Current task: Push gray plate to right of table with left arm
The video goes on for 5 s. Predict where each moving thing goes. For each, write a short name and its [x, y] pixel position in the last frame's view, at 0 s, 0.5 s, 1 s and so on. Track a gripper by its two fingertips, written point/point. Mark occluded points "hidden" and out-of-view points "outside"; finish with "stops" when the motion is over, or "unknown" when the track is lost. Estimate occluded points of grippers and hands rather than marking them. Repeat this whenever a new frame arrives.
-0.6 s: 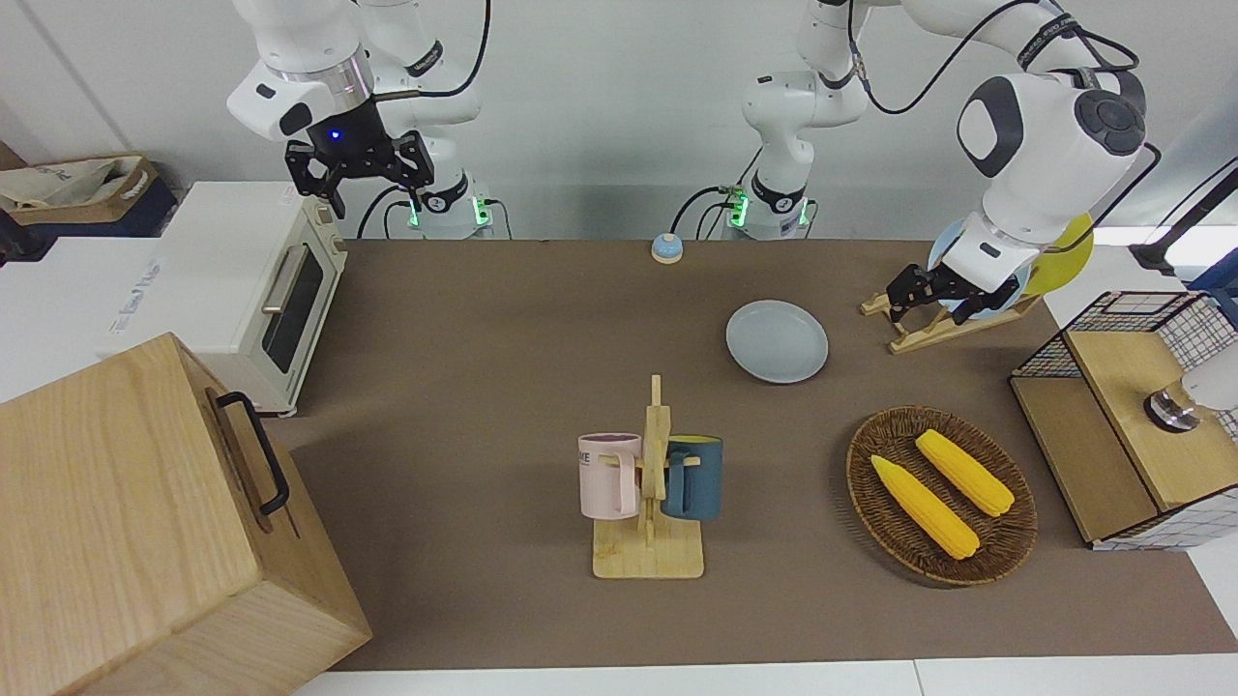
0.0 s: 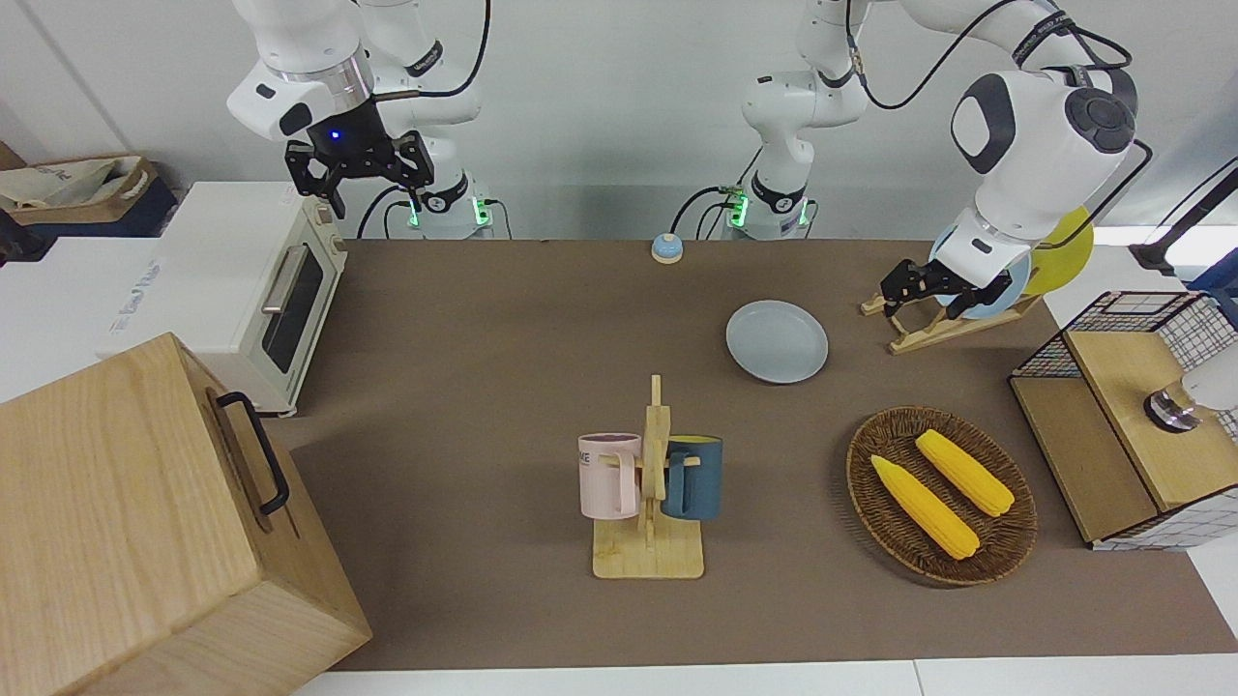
gray plate: [778, 340] [778, 340] [778, 340] [778, 340] [778, 340] [778, 340] [778, 340] [776, 340] [774, 338] [723, 338] [664, 338]
right gripper: [888, 317]/[950, 319] [865, 315]/[923, 317] [842, 313]/[896, 315] [819, 312]/[869, 314] [804, 324]/[854, 324] [799, 331]/[847, 331] [805, 337]/[835, 337] [810, 339]/[827, 338] [814, 340]/[821, 337] [763, 338]/[769, 334] [704, 335]/[710, 331]

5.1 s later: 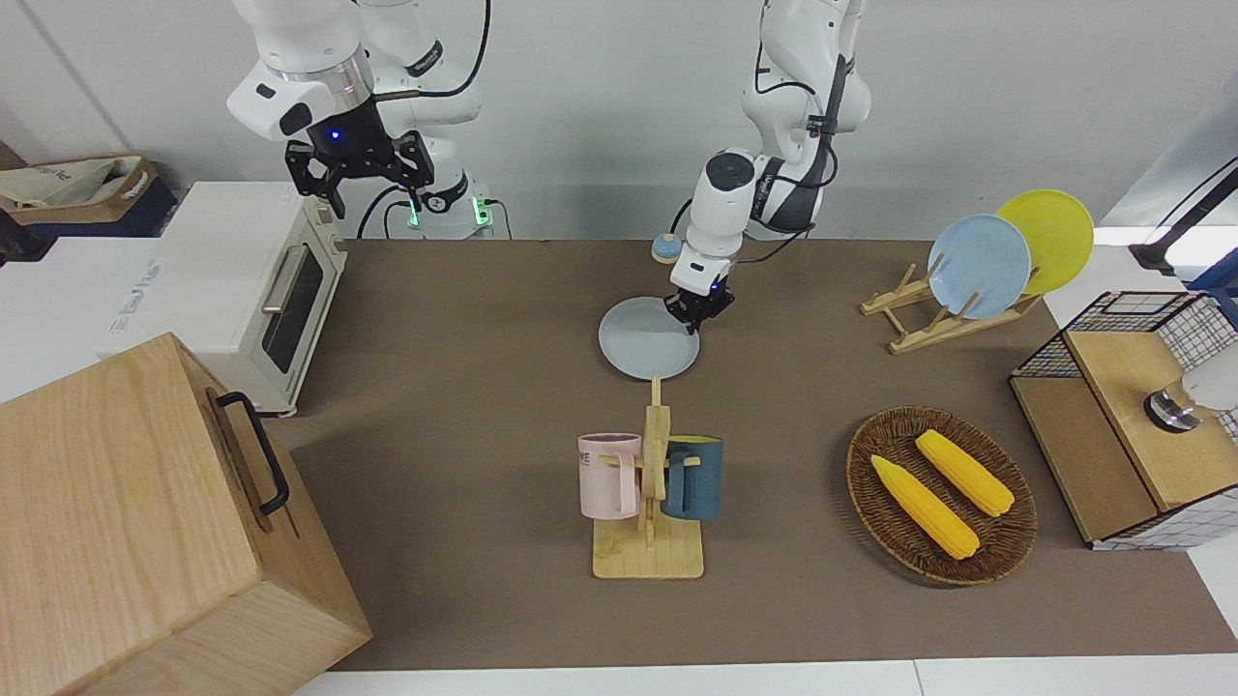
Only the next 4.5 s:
gray plate: [648, 338] [622, 342] [586, 342] [547, 341] [513, 340] stops
right gripper: [689, 334]/[694, 331] [663, 334]/[669, 332] [626, 333]/[634, 331] [586, 332]/[598, 329] [554, 331]/[572, 326] [577, 333]/[610, 323] [599, 335]/[649, 321] [655, 331]/[715, 316] [750, 318]/[812, 309] [844, 306]/[909, 303]

